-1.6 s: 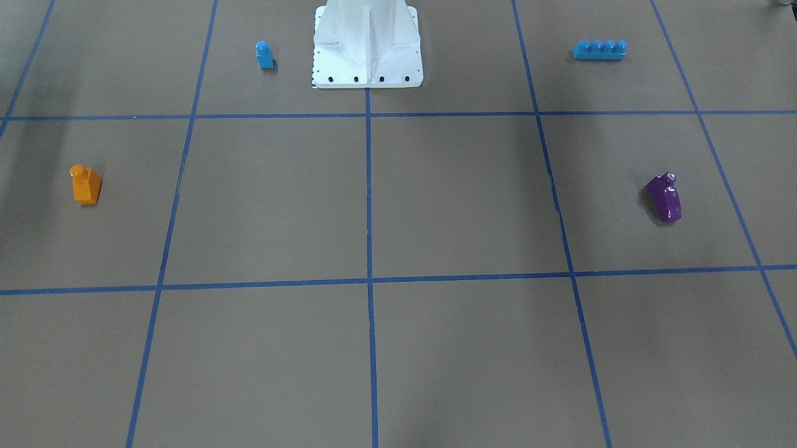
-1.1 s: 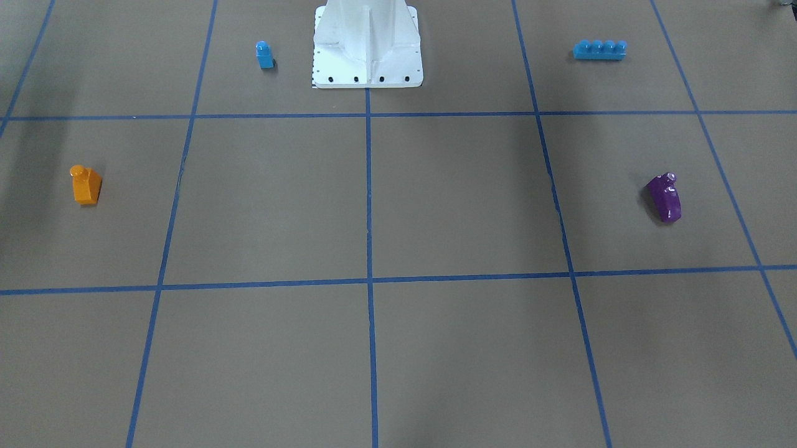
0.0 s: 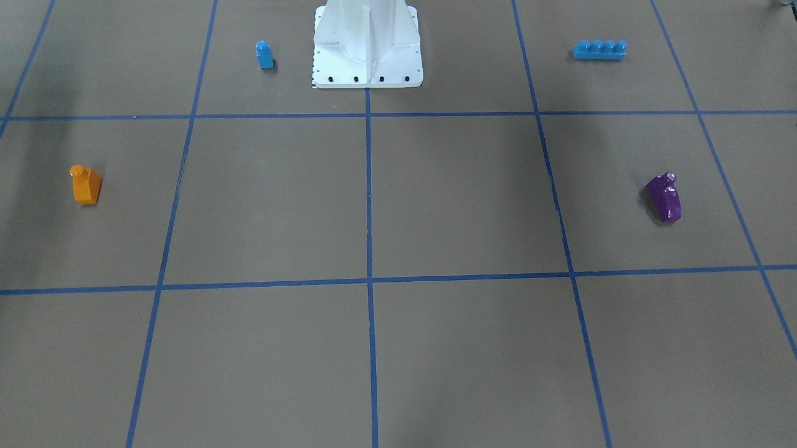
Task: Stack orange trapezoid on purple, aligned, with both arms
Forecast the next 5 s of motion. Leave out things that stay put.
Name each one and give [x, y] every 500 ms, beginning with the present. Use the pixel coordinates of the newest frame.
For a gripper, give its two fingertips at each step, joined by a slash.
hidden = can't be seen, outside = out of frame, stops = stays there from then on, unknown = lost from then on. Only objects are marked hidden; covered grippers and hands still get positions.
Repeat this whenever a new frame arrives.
purple trapezoid block: [664, 199] [664, 199] [664, 199] [664, 199] [664, 199] [639, 201] [598, 204] [544, 204] [441, 191] [397, 192] [371, 192]
robot's left gripper: outside/[765, 138] [744, 170]/[702, 164] [708, 184]/[670, 184] [693, 188]/[655, 189] [683, 192]/[650, 193] [668, 196]/[654, 195] [639, 197]/[624, 195] [547, 199]/[532, 195] [441, 182]/[426, 181] [385, 186]/[369, 186] [380, 187]/[364, 187]

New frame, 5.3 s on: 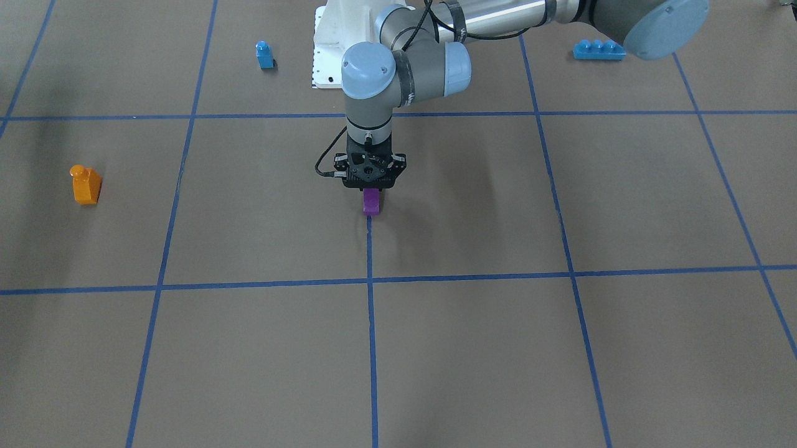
orange trapezoid block: [86, 185] [86, 185] [86, 185] [86, 185] [86, 185] [86, 185] [87, 184] [110, 185] [158, 186] [210, 186] [298, 173]
robot's left gripper: [380, 187]/[364, 187] [383, 184]/[359, 184] [393, 177]/[351, 175] [453, 152]/[409, 146] [565, 149]/[518, 136] [597, 150]/[550, 135] [596, 150]/[549, 135] [596, 150]/[549, 135] [616, 136]/[568, 127] [684, 131]/[632, 119] [748, 135]/[696, 118]
robot's right gripper: outside outside outside [35, 159]/outside [88, 179]/[40, 184] [98, 184]/[53, 188] [99, 181]/[70, 184] [101, 178]/[85, 180] [147, 183]/[130, 185] [253, 175]/[236, 176] [339, 165]/[323, 166]

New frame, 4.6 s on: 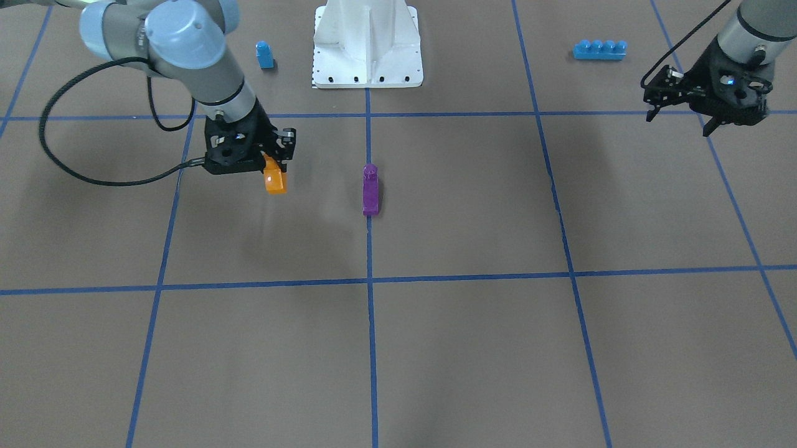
orange trapezoid block: [274, 174] [306, 172] [338, 170] [370, 168] stops
robot's left gripper: [701, 133]/[650, 119] [753, 134]/[701, 117] [755, 134]/[704, 117] stops
robot's right gripper: [282, 170]/[265, 171] [353, 164]/[336, 165] [376, 160]/[359, 160] [377, 165]/[362, 165] [376, 168]/[360, 168] [376, 169]/[360, 169] [376, 170]/[360, 170] [376, 169]/[360, 169] [377, 170]/[361, 170] [376, 171]/[361, 171] [388, 168]/[348, 170]

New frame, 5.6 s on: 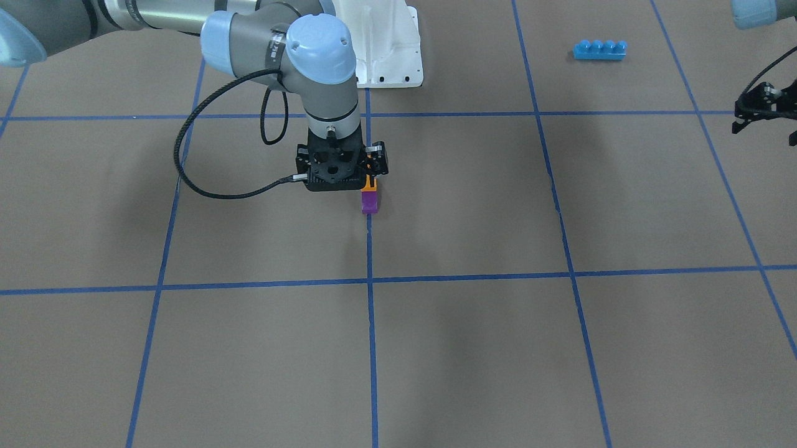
robot's left gripper: [788, 143]/[736, 131] outside outside outside outside outside outside stops
robot's right gripper: [371, 183]/[325, 185] [271, 201]/[218, 208] [73, 219]/[10, 234] outside outside outside stops

